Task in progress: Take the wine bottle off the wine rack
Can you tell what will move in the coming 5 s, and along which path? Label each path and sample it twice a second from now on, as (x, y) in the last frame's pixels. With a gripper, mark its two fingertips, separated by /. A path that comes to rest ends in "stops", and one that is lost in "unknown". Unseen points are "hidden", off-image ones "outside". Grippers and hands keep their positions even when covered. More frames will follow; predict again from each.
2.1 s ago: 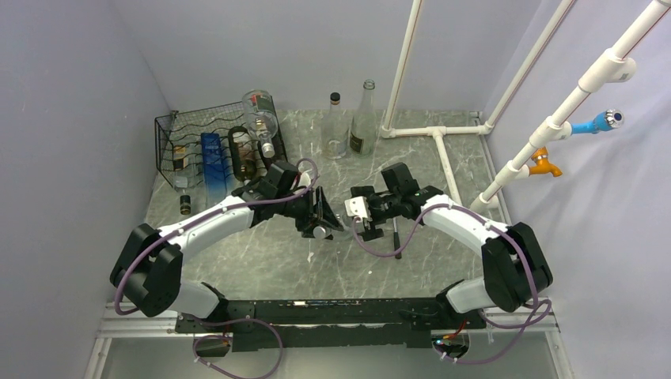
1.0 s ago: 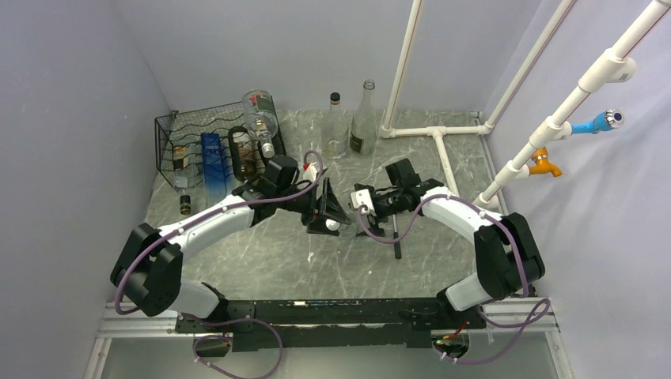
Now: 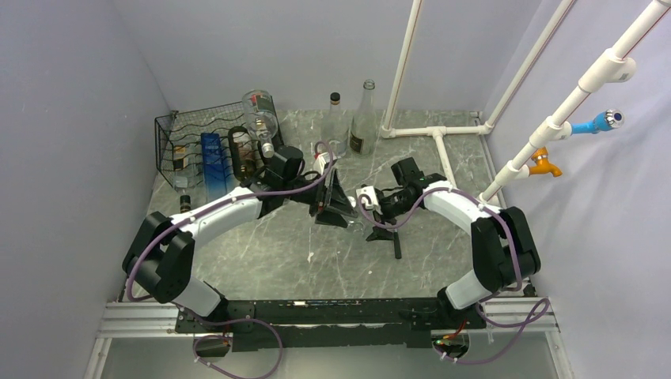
clear bottle with red-marked label: (353, 225) (354, 229) (354, 229) (354, 229) (354, 229) (354, 229) (363, 215) (377, 183) (389, 159) (393, 150) (394, 147)
robot's left gripper: (347, 225)/(357, 216) (347, 225)/(356, 216) (341, 223)/(350, 221) (308, 203)/(327, 210) (277, 200)/(303, 207) (271, 198)/(297, 204) (267, 198)/(294, 204) (262, 198)/(289, 204) (258, 200)/(287, 205) stops
robot's right gripper: (366, 240)/(359, 211) (370, 240)/(364, 212) (374, 231)/(368, 201) (363, 222)/(357, 189) (353, 223)/(348, 197) (352, 217)/(350, 206) (355, 203)/(354, 192) (374, 157)/(379, 148) (383, 139)/(390, 132) (387, 129)/(395, 123) (389, 126)/(398, 120)

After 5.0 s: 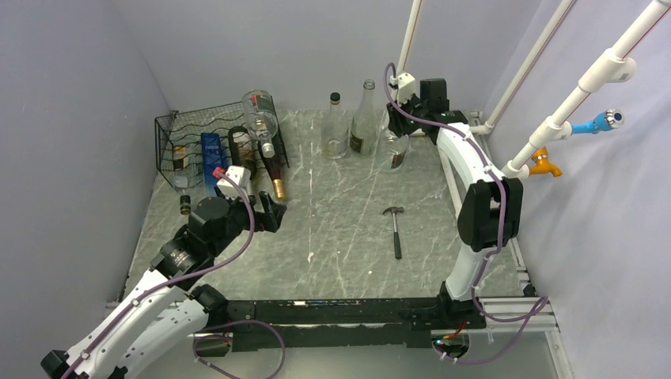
robot's left gripper: (256, 200)/(285, 205) (256, 201)/(285, 207) (257, 200)/(286, 206) (259, 184)/(289, 189) (251, 169)/(278, 166) (252, 155)/(278, 149) (249, 149)/(276, 143) (251, 144)/(278, 138) (254, 141)/(280, 135) (256, 141)/(275, 137) (257, 141)/(273, 137)
robot's right gripper: (389, 126)/(398, 121) (382, 119)/(402, 107) (387, 108)/(411, 90) (383, 142)/(401, 115) (380, 192)/(388, 164) (384, 203)/(392, 177) stops

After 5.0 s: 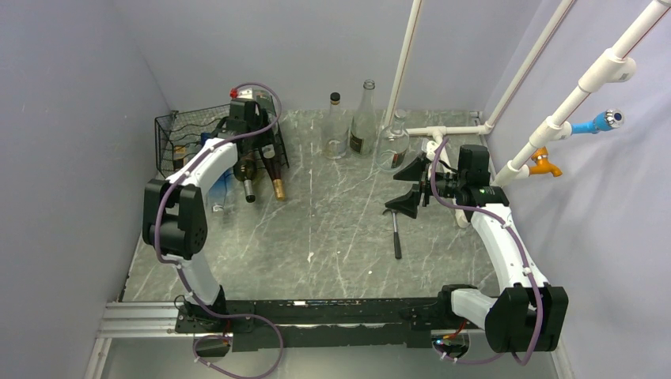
clear bottle with dark label: (261, 118) (261, 118) (261, 118) (261, 117) (263, 119) (272, 133) (281, 148) (302, 180) (312, 197) (320, 207) (326, 218)
robot's left gripper: (257, 141)/(273, 137) (259, 143)/(275, 139) (263, 145)/(272, 143) (260, 145)/(269, 143) (258, 143)/(267, 141) (265, 157)/(274, 156) (274, 186)/(283, 185) (291, 214)/(298, 214) (300, 229)/(307, 229) (307, 239)/(314, 239) (312, 247)/(318, 246)
robot's right gripper: (386, 203)/(393, 177) (386, 203)/(393, 177) (386, 203)/(394, 177) (386, 203)/(394, 177) (386, 204)/(394, 177) (386, 204)/(394, 177) (387, 205)/(395, 177) (391, 220)/(394, 188) (391, 220)/(392, 186) (385, 224)/(381, 190) (380, 226)/(372, 193)

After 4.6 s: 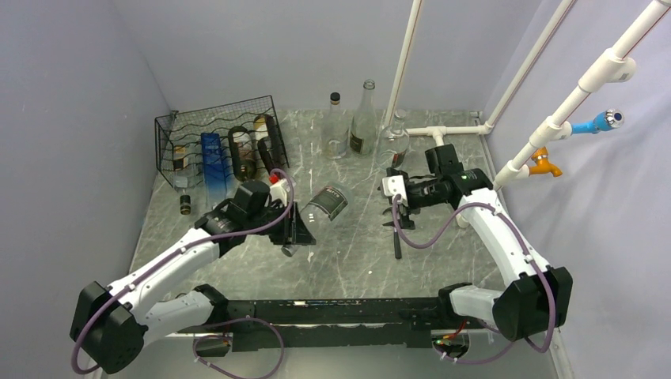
clear bottle with dark label: (322, 210) (328, 221) (330, 225) (332, 230) (333, 234) (334, 236) (335, 236) (336, 236) (339, 235) stops
robot's left gripper: (308, 241)/(315, 241) (313, 249)/(319, 248) (316, 251)/(322, 249) (318, 256)/(325, 253) (321, 258)/(328, 255) (322, 259)/(329, 256) (325, 255)/(335, 250) (328, 253)/(340, 246) (331, 251)/(343, 244) (334, 246)/(347, 240) (339, 241)/(349, 237)
robot's right gripper: (384, 224)/(378, 190) (379, 227)/(371, 194) (377, 235)/(367, 202) (371, 238)/(360, 206) (364, 239)/(354, 211) (361, 239)/(352, 214) (359, 239)/(351, 214) (359, 241)/(351, 216) (359, 243)/(351, 217) (361, 247)/(353, 221) (362, 250)/(354, 223)

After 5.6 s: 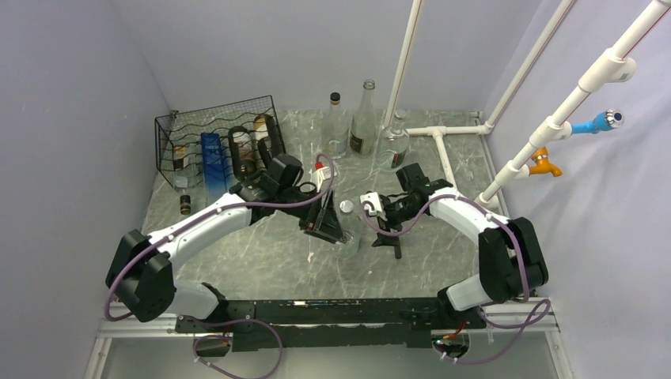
clear bottle with dark label: (346, 233) (346, 233) (346, 233) (346, 233) (346, 233) (345, 232) (342, 226) (326, 190) (311, 158) (309, 149) (307, 141)
robot's left gripper: (336, 241)/(346, 240) (311, 223)/(327, 234) (282, 207)/(306, 216) (270, 203)/(297, 212) (267, 204)/(294, 211) (265, 203)/(292, 211) (261, 203)/(289, 210) (252, 205)/(281, 211) (247, 206)/(276, 211) stops
robot's right gripper: (372, 245)/(365, 218) (373, 239)/(366, 208) (357, 223)/(347, 189) (347, 233)/(337, 204) (344, 234)/(334, 208) (342, 227)/(336, 212) (338, 217)/(335, 207) (317, 176)/(317, 165) (301, 146)/(304, 137) (298, 136)/(302, 127) (298, 130)/(303, 121)

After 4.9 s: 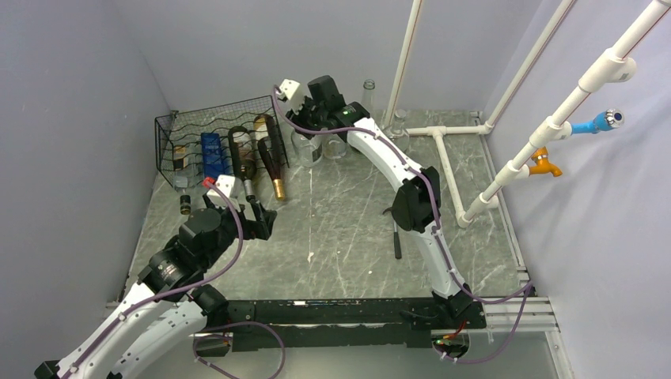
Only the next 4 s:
robot's left gripper: (245, 206)/(275, 211) (246, 206)/(276, 211) (249, 207)/(278, 213) (250, 208)/(280, 213) (245, 205)/(276, 211) (247, 201)/(279, 205) (250, 199)/(281, 201) (248, 186)/(277, 185) (255, 182)/(282, 177)
robot's right gripper: (297, 130)/(303, 122) (294, 123)/(305, 106) (292, 109)/(307, 85) (305, 129)/(315, 98) (336, 179)/(340, 146) (362, 196)/(368, 171) stops

